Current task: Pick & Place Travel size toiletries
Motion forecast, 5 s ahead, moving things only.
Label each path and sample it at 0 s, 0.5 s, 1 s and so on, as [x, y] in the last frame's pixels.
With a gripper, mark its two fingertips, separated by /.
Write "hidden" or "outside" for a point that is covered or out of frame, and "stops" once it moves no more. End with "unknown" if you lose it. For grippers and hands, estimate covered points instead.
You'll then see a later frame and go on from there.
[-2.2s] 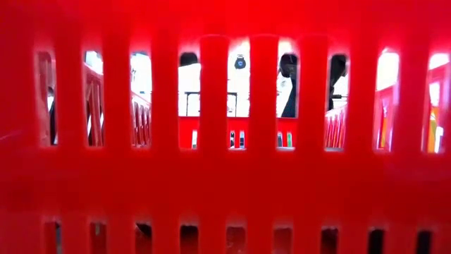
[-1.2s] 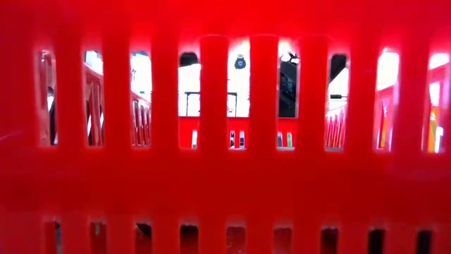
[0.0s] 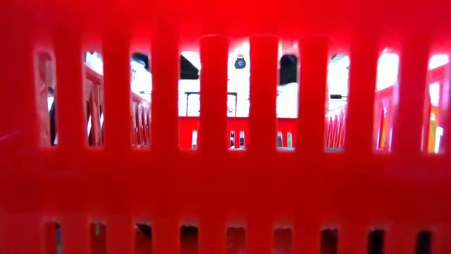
left gripper: [204, 79]/[202, 72] [184, 81]/[184, 73] [164, 82]/[166, 73] [144, 75]/[143, 69] [124, 80]/[128, 73] [116, 83]/[123, 76] [112, 86]/[120, 79] [110, 87]/[119, 80] [112, 86]/[120, 79] [113, 85]/[121, 78] outside
right gripper: [268, 86]/[280, 83] [268, 78]/[280, 75] [268, 72]/[279, 68] [268, 71]/[279, 67] [268, 71]/[279, 66] [268, 71]/[279, 66] [268, 71]/[279, 66] [268, 71]/[279, 66] [268, 71]/[279, 66] [268, 71]/[279, 66] outside

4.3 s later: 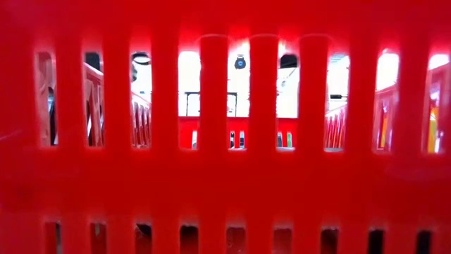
left gripper: [113, 85]/[121, 78] outside outside outside outside outside [225, 59]/[244, 53] [225, 59]/[245, 54] [226, 60]/[246, 54] stops
right gripper: [268, 71]/[279, 66] outside outside outside [296, 75]/[330, 76] [307, 79]/[335, 80] [310, 75]/[333, 79] [289, 54]/[317, 64] [291, 58]/[314, 64] [293, 63]/[311, 64] [294, 65]/[310, 65]

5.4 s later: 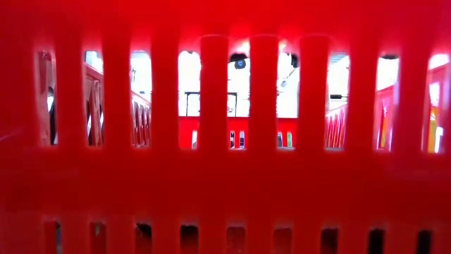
left gripper: [227, 65]/[248, 57] [219, 67]/[244, 58] [212, 70]/[240, 60] [204, 72]/[235, 61] [203, 73]/[235, 61] [203, 73]/[235, 61] [200, 77]/[232, 65] [190, 82]/[218, 77] [190, 91]/[206, 87] [187, 94]/[193, 87] [170, 92]/[178, 87]
right gripper: [294, 66]/[310, 66] [294, 77]/[316, 82] [295, 88]/[321, 97] [295, 99]/[327, 113] [296, 115]/[319, 121] [301, 110]/[316, 114] [286, 75]/[307, 85] [282, 60]/[304, 73] stops

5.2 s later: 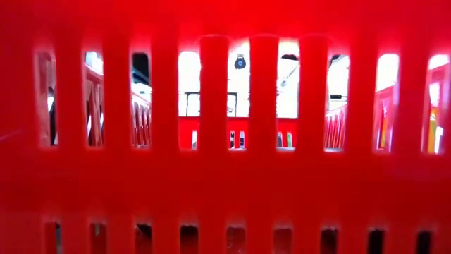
white toiletry packet: [206, 140] [206, 140] [206, 140] [206, 140] [206, 140] [206, 140] [206, 140] [206, 140] [206, 139] [207, 131] [203, 82]
left gripper: [162, 92]/[171, 86] [163, 94]/[172, 87] [168, 101]/[179, 93] [187, 124]/[200, 118] [192, 132]/[211, 127] [197, 134]/[211, 131] [200, 134]/[209, 131] [200, 134]/[209, 131] [200, 133]/[209, 131] [202, 121]/[210, 118] [201, 72]/[212, 69]

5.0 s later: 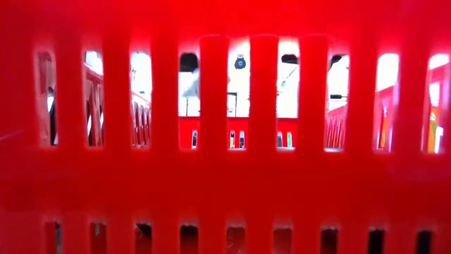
white toiletry packet: [204, 85] [196, 44] hidden hidden [123, 72] hidden hidden hidden hidden hidden hidden
left gripper: [202, 75]/[213, 72] [193, 32]/[204, 30] [166, 13]/[177, 10] [136, 27]/[147, 23] [116, 50]/[127, 46] [113, 53]/[127, 46] [110, 56]/[127, 46] [120, 82]/[154, 66] [161, 87]/[196, 65] [173, 94]/[206, 81] [175, 105]/[209, 103]

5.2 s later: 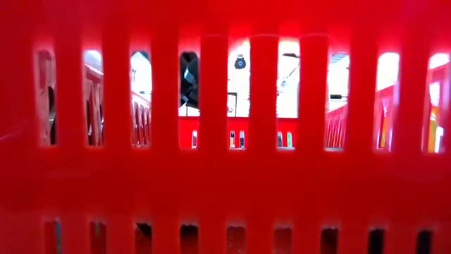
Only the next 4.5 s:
left gripper: [176, 109]/[210, 111] [202, 97]/[239, 92] [206, 82]/[204, 72] [166, 80]/[169, 71] [162, 86]/[166, 77] [158, 91]/[162, 83] [155, 98]/[159, 91] [151, 103]/[154, 98] [148, 100]/[152, 95] [147, 92]/[150, 88]
right gripper: [283, 55]/[304, 65] [279, 59]/[303, 68] [273, 69]/[299, 73] [275, 65]/[300, 71] stops

